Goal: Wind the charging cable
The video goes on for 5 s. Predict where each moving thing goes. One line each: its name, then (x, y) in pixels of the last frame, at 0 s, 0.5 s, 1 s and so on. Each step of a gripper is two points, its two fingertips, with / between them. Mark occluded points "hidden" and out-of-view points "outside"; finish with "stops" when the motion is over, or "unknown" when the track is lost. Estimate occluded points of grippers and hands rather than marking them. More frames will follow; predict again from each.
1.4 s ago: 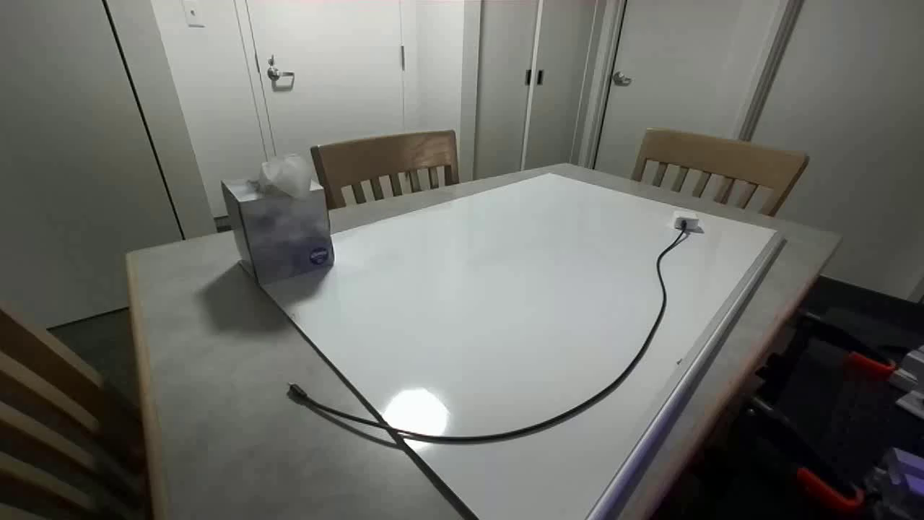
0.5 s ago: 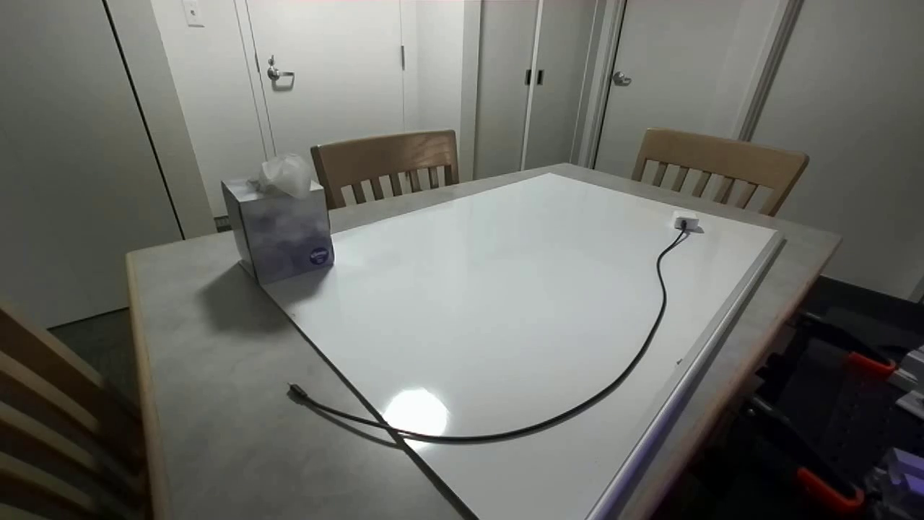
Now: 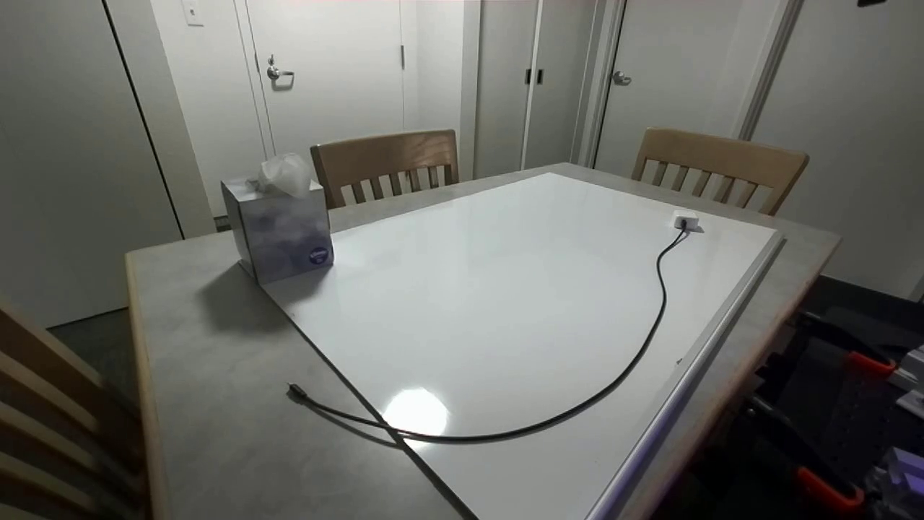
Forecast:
gripper: (867, 3)/outside (854, 15)/outside (804, 24)/(780, 12) (753, 52)/(725, 44) (742, 79)/(714, 72) (742, 84)/(715, 76) (722, 116)/(700, 104) (727, 148)/(705, 139) (750, 170)/(723, 165) (733, 162)/(703, 162) (715, 170)/(683, 170)

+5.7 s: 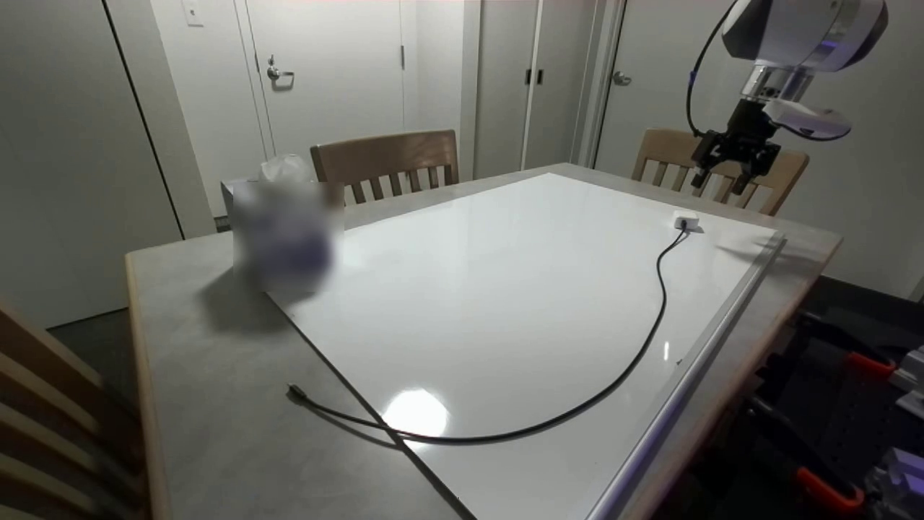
white charger plug: (686, 221) (686, 221) (686, 221) (686, 221) (686, 221) (686, 221) (684, 221) (673, 218) (660, 214) (640, 213) (628, 215)
gripper: (736, 192)/(700, 188) (737, 198)/(700, 194) (726, 200)/(690, 199) (715, 210)/(679, 209) (718, 214)/(681, 213) (713, 216)/(677, 214) (699, 224)/(670, 222) (693, 226)/(673, 225) (669, 221)/(653, 220) (647, 218)/(640, 219) (639, 219)/(634, 221)

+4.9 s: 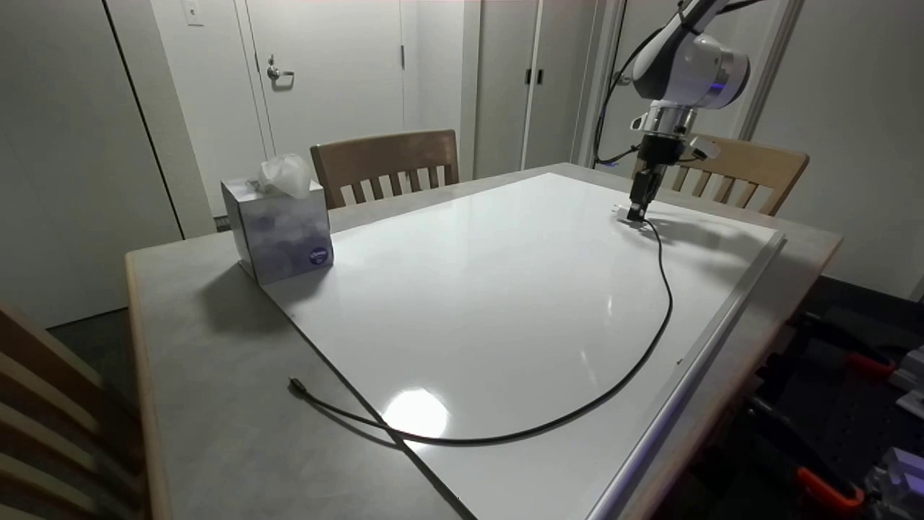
white charger plug: (628, 215) (627, 215) (616, 207) (579, 200) (558, 204) (550, 203) (529, 202) (505, 201) (482, 205) (467, 211) (453, 218)
black charging cable: (562, 417) (562, 417) (562, 413) (556, 410) (552, 410) (550, 410) (549, 410) (546, 411) (541, 411) (537, 411) (533, 410)
gripper: (639, 219)/(634, 221) (639, 219)/(634, 221) (625, 208)/(624, 211) (581, 204)/(587, 208) (555, 206)/(568, 210) (555, 206)/(567, 210) (538, 205)/(552, 210) (499, 202)/(518, 206) (473, 209)/(495, 212) (456, 212)/(480, 214) (453, 217)/(477, 219)

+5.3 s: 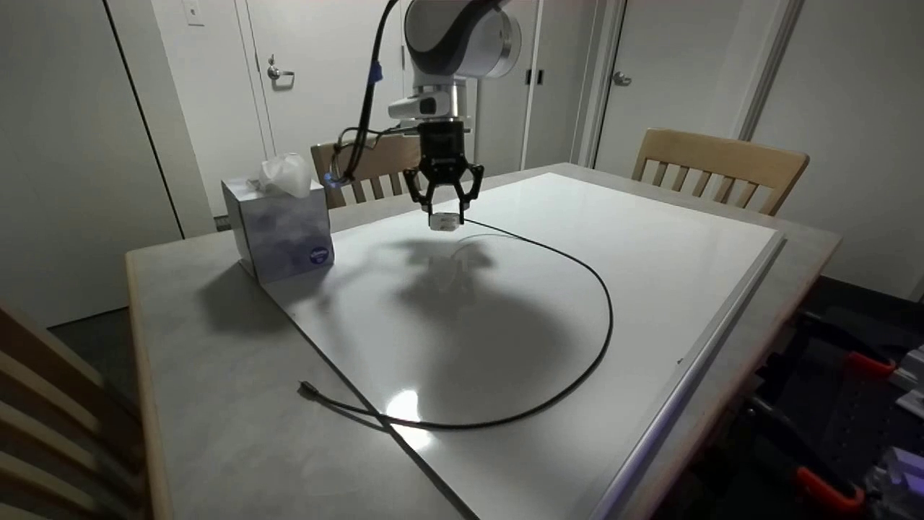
white charger plug: (445, 221) (441, 234) (438, 247) (439, 253) stops
gripper: (435, 226)/(461, 225) (427, 247)/(453, 238) (421, 250)/(444, 238) (422, 235)/(460, 217) (426, 203)/(468, 195) (421, 198)/(464, 191) (389, 181)/(433, 174) (379, 180)/(424, 173) (363, 190)/(409, 182) (332, 215)/(385, 206) (309, 244)/(365, 229)

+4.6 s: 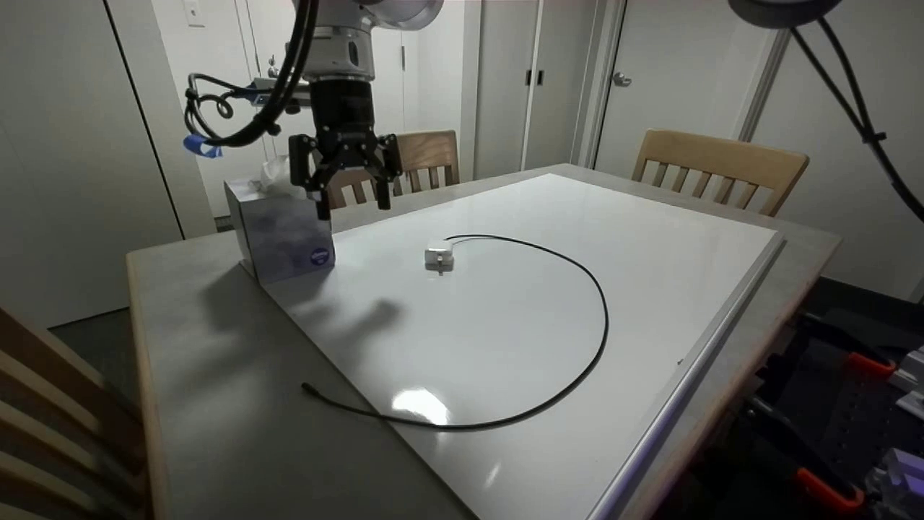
gripper: (327, 220)/(381, 210) (309, 246)/(365, 230) (320, 246)/(371, 227) (301, 259)/(361, 235) (280, 275)/(358, 255) (281, 282)/(359, 261) (275, 298)/(355, 272) (257, 328)/(342, 295) (247, 345)/(330, 315) (234, 355)/(320, 324) (220, 388)/(311, 348)

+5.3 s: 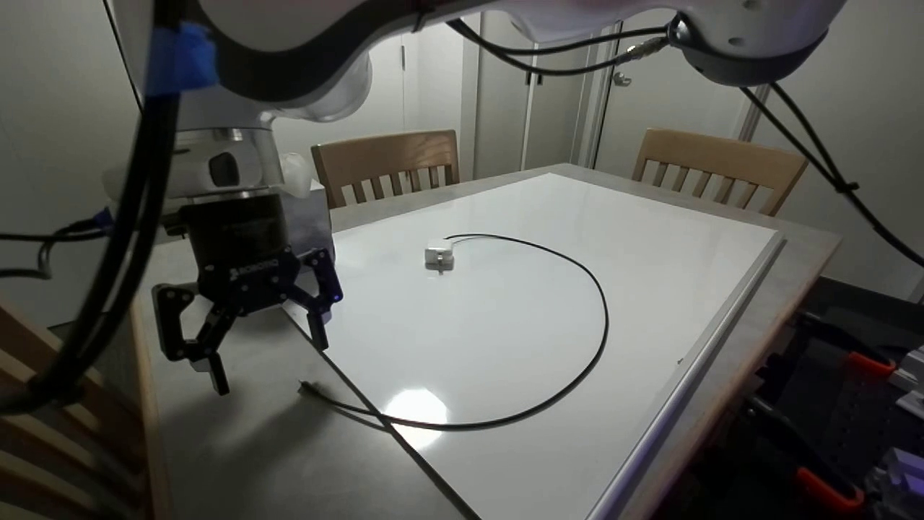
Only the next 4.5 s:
gripper: (226, 390)/(315, 350) (232, 390)/(320, 349) (236, 401)/(324, 358) (241, 419)/(329, 373) (227, 447)/(324, 403) (215, 447)/(320, 413) (226, 476)/(337, 435) (226, 482)/(336, 440) (270, 464)/(330, 437) (313, 427)/(316, 425)

